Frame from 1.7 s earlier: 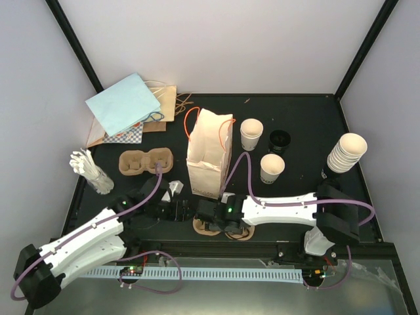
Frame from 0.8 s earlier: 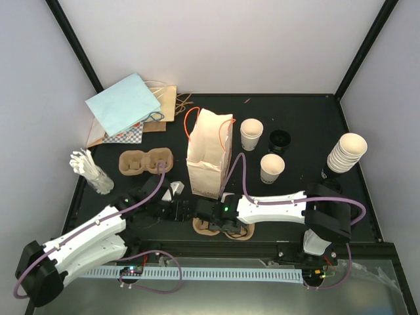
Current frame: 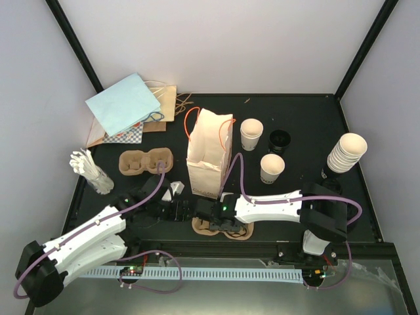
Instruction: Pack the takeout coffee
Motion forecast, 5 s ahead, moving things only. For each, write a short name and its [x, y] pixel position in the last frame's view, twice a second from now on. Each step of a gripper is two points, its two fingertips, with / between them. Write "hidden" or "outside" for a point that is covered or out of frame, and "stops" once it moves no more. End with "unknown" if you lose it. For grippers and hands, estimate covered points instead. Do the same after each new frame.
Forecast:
brown pulp cup carrier: [222, 223] [222, 223] [222, 223] [222, 223] [222, 223] [222, 223] [222, 221] [221, 213] [214, 202] [214, 172] [221, 141]
robot's left gripper: [180, 214]/[196, 214] [179, 214]/[195, 214] [175, 203]/[193, 203] [172, 201]/[190, 202] [172, 204]/[190, 204] [172, 204]/[190, 204] [172, 204]/[189, 204] [167, 193]/[185, 194] [160, 179]/[180, 179] [170, 146]/[191, 147] [177, 140]/[199, 141]
robot's right gripper: [215, 222]/[230, 223] [215, 218]/[228, 218] [214, 212]/[227, 210] [215, 218]/[235, 217] [214, 223]/[231, 223] [216, 224]/[228, 224] [217, 222]/[228, 221] [219, 213]/[229, 211] [213, 207]/[223, 201] [211, 177]/[221, 169] [222, 144]/[233, 138]

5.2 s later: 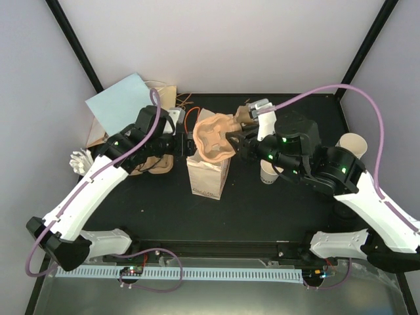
brown pulp cup carrier: [226, 131] [229, 125] [232, 122] [231, 131] [230, 141] [224, 148] [216, 156] [208, 164] [201, 172] [201, 170] [203, 165]
paper bag with orange handles: [209, 154] [209, 154] [204, 155] [198, 156] [193, 158] [190, 161] [193, 163] [195, 165] [197, 168] [197, 170] [199, 171]
robot's left gripper: [179, 140]/[200, 141] [181, 138]/[197, 139] [188, 140]/[188, 140] [180, 140]/[180, 140] [177, 145]/[177, 145] [178, 148]/[178, 148] [181, 151]/[182, 151] [184, 153]/[184, 154] [184, 154]/[184, 155] [186, 156]/[186, 156] [187, 157]/[187, 157]
robot's right gripper: [228, 134]/[239, 129] [231, 128]/[243, 123] [236, 124]/[248, 118] [236, 127]/[248, 121] [233, 143]/[243, 136] [222, 151]/[229, 143] [210, 167]/[215, 158] [206, 167]/[210, 159] [201, 174]/[206, 167] [202, 176]/[207, 170] [204, 167]/[210, 162]

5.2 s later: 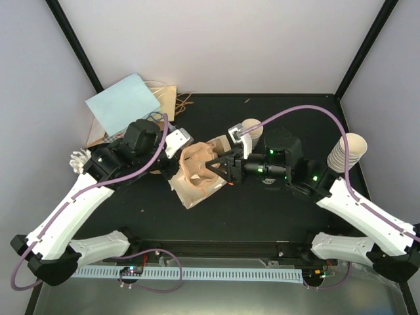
brown pulp cup carrier: [203, 163] [205, 166] [206, 168] [207, 168] [210, 167] [215, 167] [216, 163] [213, 167] stops
robot's right gripper: [207, 164]/[212, 159] [213, 162]/[219, 157] [210, 169]/[216, 164] [209, 172]/[215, 167] [213, 170]/[219, 165] [220, 166]/[226, 161] [221, 163]/[226, 158] [216, 167]/[221, 163] [215, 170]/[220, 165] [215, 171]/[220, 167] [217, 167]/[221, 162]

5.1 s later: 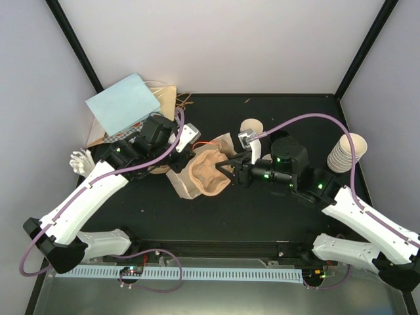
robot's left gripper: [189, 151]/[194, 155] [183, 146]/[192, 154] [183, 147]/[192, 154] [178, 151]/[188, 159] [176, 159]/[186, 166] [175, 155]/[185, 162] [185, 154]/[195, 163] [200, 150]/[203, 152] stops
robot's right gripper: [217, 165]/[222, 161] [218, 155]/[223, 152] [217, 158]/[222, 155] [214, 159]/[220, 155] [212, 160]/[218, 156] [212, 165]/[217, 162] [212, 167]/[218, 163] [212, 167]/[217, 163] [215, 171]/[220, 167] [218, 171]/[223, 167] [219, 172]/[224, 168]

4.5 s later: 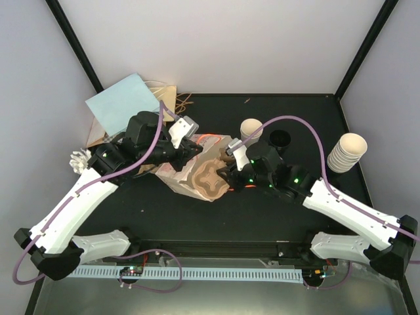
brown pulp cup carrier: [214, 175] [217, 176] [220, 174] [223, 169] [226, 168] [228, 167] [224, 173] [221, 180] [225, 181] [228, 185] [218, 192]
paper bag with orange handles: [195, 167] [196, 165] [199, 162] [202, 161] [205, 164] [205, 171] [200, 180] [197, 187] [204, 186] [206, 188] [192, 188]
robot's left gripper: [201, 149]/[201, 149] [202, 148]/[202, 149] [204, 148]/[205, 148] [208, 148]/[208, 148] [206, 152]/[206, 152] [204, 157]/[204, 157] [208, 154]/[208, 154] [214, 152]/[214, 153] [215, 158]/[215, 159] [213, 158]/[213, 158] [209, 164]/[209, 165]
robot's right gripper: [218, 172]/[223, 167] [219, 172]/[224, 168] [225, 170]/[231, 166] [227, 165]/[233, 160] [232, 162]/[239, 156] [235, 160]/[241, 155] [230, 164]/[235, 159] [225, 175]/[229, 169] [232, 175]/[236, 170] [236, 180]/[240, 174] [220, 186]/[224, 180]

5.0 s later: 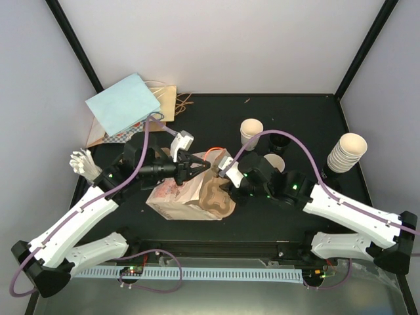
brown pulp cup carrier: [218, 192] [216, 194] [215, 194] [216, 196] [214, 196] [214, 197] [212, 197] [212, 198] [214, 199] [219, 203] [222, 198]
paper bag with orange handles: [192, 188] [196, 190] [199, 192] [200, 193] [198, 192] [198, 192] [198, 192] [201, 193] [207, 196] [217, 199] [221, 200]
robot's left gripper: [209, 164]/[209, 165] [208, 167]/[209, 167] [207, 170]/[207, 170] [200, 165]/[206, 175] [153, 155]/[175, 156] [133, 185]/[149, 175] [161, 194]/[162, 193] [171, 194]/[172, 194] [183, 193]/[184, 192] [197, 191]/[198, 190] [211, 189]/[212, 189]
robot's right gripper: [221, 187]/[225, 180] [214, 184]/[218, 176] [212, 187]/[216, 180] [212, 190]/[215, 182] [210, 190]/[213, 182] [209, 190]/[212, 183] [208, 192]/[211, 184] [206, 193]/[209, 186] [212, 195]/[215, 187] [221, 198]/[225, 191] [225, 194]/[229, 187]

